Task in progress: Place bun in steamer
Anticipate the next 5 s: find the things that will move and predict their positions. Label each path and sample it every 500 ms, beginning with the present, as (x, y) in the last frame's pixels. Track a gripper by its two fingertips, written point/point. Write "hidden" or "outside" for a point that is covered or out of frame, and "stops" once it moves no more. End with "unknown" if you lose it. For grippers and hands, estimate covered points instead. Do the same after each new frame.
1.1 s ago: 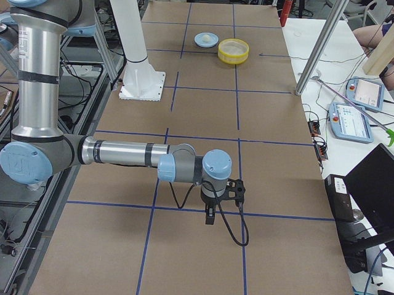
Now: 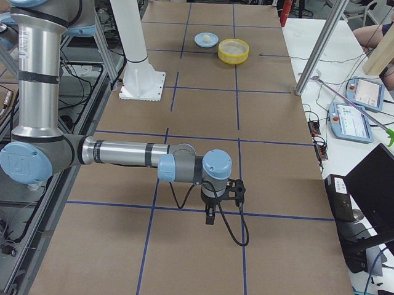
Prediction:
white bun: (206, 38) (206, 38) (206, 38) (206, 38) (206, 38) (206, 38) (209, 37) (218, 35) (226, 33) (229, 42) (230, 47)
right gripper: outside (216, 24)/(216, 20) (212, 31)/(212, 27) (207, 38)/(208, 34) (206, 39)/(207, 36) (205, 40)/(206, 37) (208, 40)/(208, 37) (217, 37)/(217, 34) (226, 36)/(226, 33) (229, 45)/(229, 41) (230, 50)/(230, 46)

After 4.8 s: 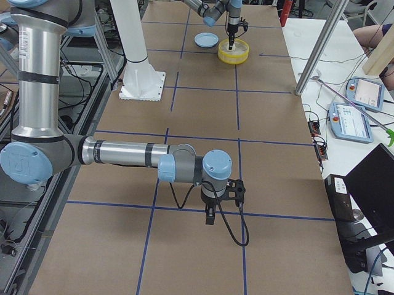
right gripper: (230, 50)/(230, 46) (230, 51)/(230, 47) (229, 51)/(230, 47) (233, 47)/(233, 43) (236, 42)/(236, 39) outside outside outside outside outside outside

